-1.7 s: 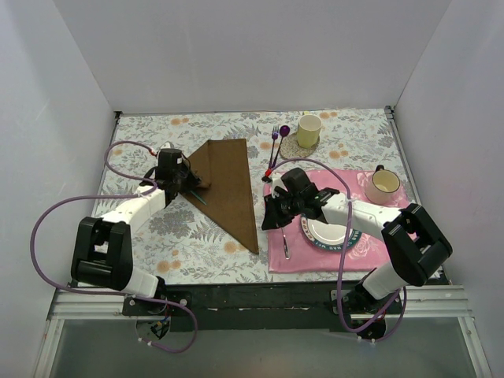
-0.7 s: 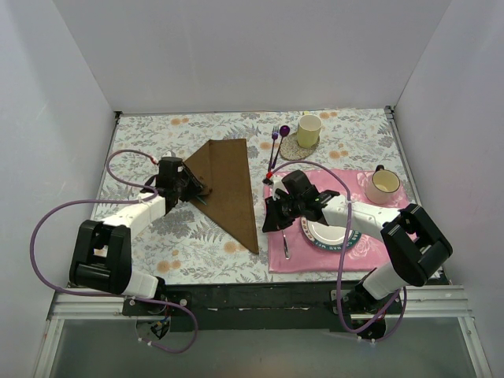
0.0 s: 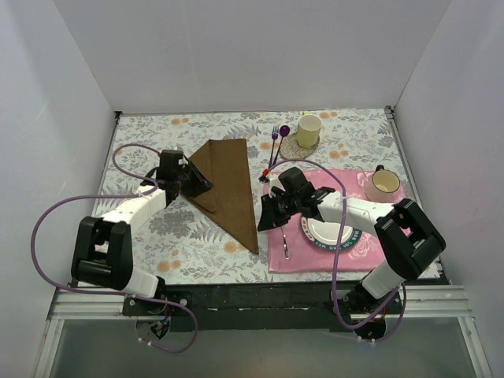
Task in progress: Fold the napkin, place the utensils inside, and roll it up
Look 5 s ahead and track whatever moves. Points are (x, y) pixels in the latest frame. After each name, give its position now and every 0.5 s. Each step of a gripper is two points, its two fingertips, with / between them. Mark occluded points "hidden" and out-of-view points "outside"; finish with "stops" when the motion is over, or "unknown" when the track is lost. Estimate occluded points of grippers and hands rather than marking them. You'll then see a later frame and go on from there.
brown cloth napkin: (220, 187) (220, 187) (220, 187) (220, 187) (220, 187) (220, 187) (220, 187) (220, 187) (218, 184) (214, 178) (211, 173)
robot's left gripper: (210, 187)/(213, 184) (212, 204)/(214, 201) (210, 208)/(213, 205) (220, 199)/(235, 194) (245, 253)/(259, 260) (249, 249)/(261, 257) (250, 247)/(261, 255) (254, 247)/(260, 251) (250, 241)/(252, 242) (215, 184)/(218, 184) (187, 168)/(190, 167)
robot's right gripper: (257, 229)/(259, 228) (256, 229)/(258, 228) (256, 229)/(258, 228) (272, 225)/(274, 224) (290, 215)/(296, 212) (293, 218)/(299, 216) (294, 217)/(300, 214) (294, 217)/(300, 214) (294, 220)/(300, 218) (291, 217)/(297, 214) (289, 216)/(294, 213)

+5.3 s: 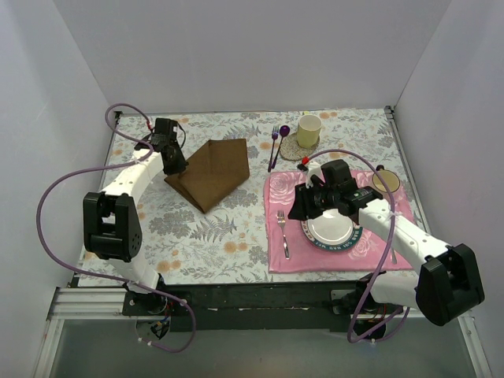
robot's left gripper: (180, 170)/(181, 170) (176, 173)/(178, 173) (172, 171)/(174, 170) (170, 173)/(175, 170) (176, 164)/(179, 162) (191, 184)/(193, 182) (177, 183)/(188, 172) (185, 189)/(189, 184) (190, 179)/(192, 175) (179, 174)/(182, 169) (174, 180)/(180, 170)
robot's right gripper: (288, 216)/(293, 214) (286, 216)/(291, 214) (285, 218)/(289, 215) (263, 206)/(268, 204) (232, 197)/(234, 197) (217, 177)/(218, 177) (217, 185)/(218, 185) (223, 188)/(224, 187) (198, 194)/(199, 194) (205, 209)/(206, 208) (199, 197)/(200, 197)

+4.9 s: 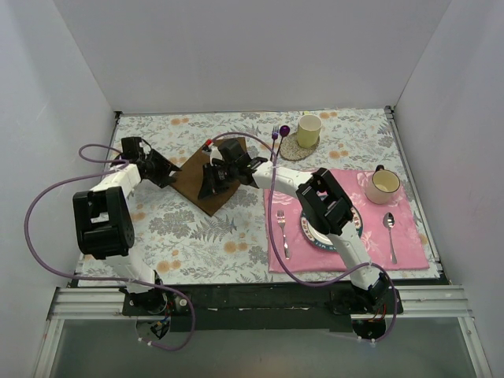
robot's left gripper: (175, 179)/(181, 170) (171, 186)/(177, 177) (166, 184)/(173, 173) (175, 193)/(178, 187) (177, 184)/(178, 182) (175, 187)/(178, 182) (176, 173)/(178, 169) (184, 187)/(185, 185) (182, 183)/(184, 181) (182, 183)/(183, 181) (180, 188)/(182, 186)
robot's right gripper: (198, 197)/(200, 197) (210, 204)/(211, 204) (226, 182)/(228, 182) (229, 178)/(231, 178) (229, 177)/(230, 178) (227, 176)/(229, 177) (226, 173)/(228, 173) (232, 181)/(233, 181) (243, 172)/(244, 172) (228, 178)/(230, 178) (245, 176)/(247, 176)

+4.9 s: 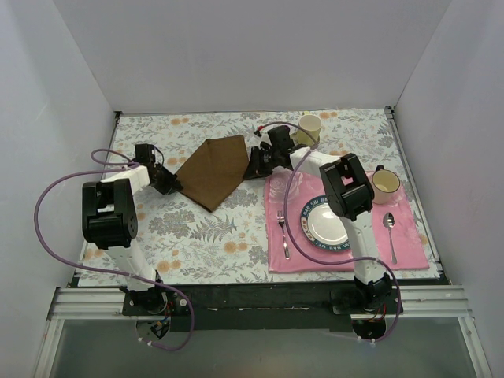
robot's left gripper: (180, 188)/(181, 186) (183, 184)/(185, 181) (183, 184)/(185, 181) (167, 177)/(174, 166) (147, 193)/(151, 180) (145, 194)/(148, 181) (168, 204)/(174, 183) (174, 203)/(180, 183) (181, 200)/(186, 181) (181, 191)/(183, 186) (184, 192)/(185, 190)
robot's right gripper: (243, 178)/(244, 178) (227, 178)/(230, 178) (209, 204)/(214, 202) (210, 204)/(220, 190) (199, 213)/(203, 200) (203, 204)/(205, 196) (201, 201)/(201, 201) (201, 199)/(201, 199) (202, 198)/(202, 198) (203, 199)/(203, 199) (203, 202)/(206, 199)

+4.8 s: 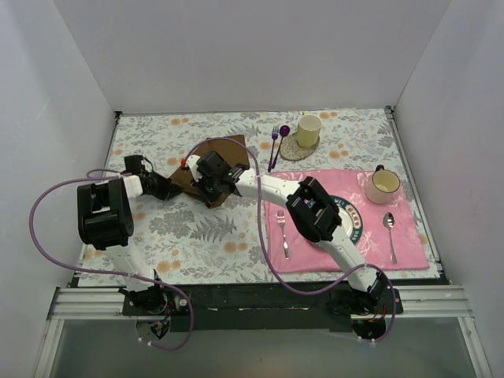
robot's left gripper: (182, 190)/(183, 188) (184, 193)/(185, 192) (185, 195)/(186, 194) (183, 198)/(185, 190) (168, 189)/(174, 175) (172, 200)/(180, 186) (175, 199)/(181, 188) (177, 186)/(179, 182) (174, 186)/(180, 173) (199, 197)/(209, 180) (199, 196)/(206, 185)
robot's right gripper: (203, 200)/(203, 200) (197, 212)/(205, 196) (199, 205)/(204, 192) (202, 198)/(202, 198) (197, 199)/(197, 199) (205, 200)/(205, 200) (206, 200)/(206, 200) stops

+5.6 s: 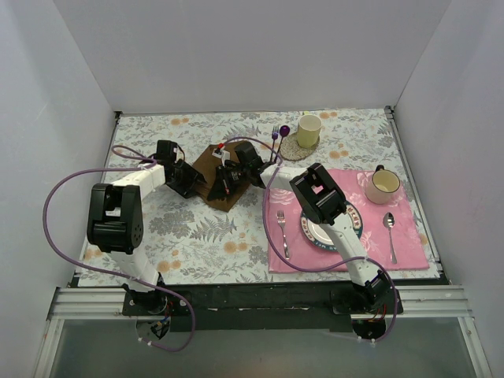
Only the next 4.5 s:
brown cloth napkin: (220, 174) (220, 174) (220, 174) (221, 174) (223, 173) (228, 171) (231, 168) (232, 167) (232, 164) (232, 163)
robot's left gripper: (198, 192)/(205, 182) (198, 187)/(202, 181) (197, 186)/(202, 177) (198, 191)/(202, 184) (202, 188)/(203, 186) (207, 185)/(208, 183) (211, 181)/(212, 180) stops
robot's right gripper: (209, 198)/(209, 198) (209, 198)/(209, 198) (209, 198)/(209, 198) (209, 198)/(209, 198) (210, 198)/(210, 198) (212, 195)/(213, 195) (221, 192)/(234, 183) (225, 199)/(230, 193) (236, 189)/(240, 186) (225, 186)/(236, 176)

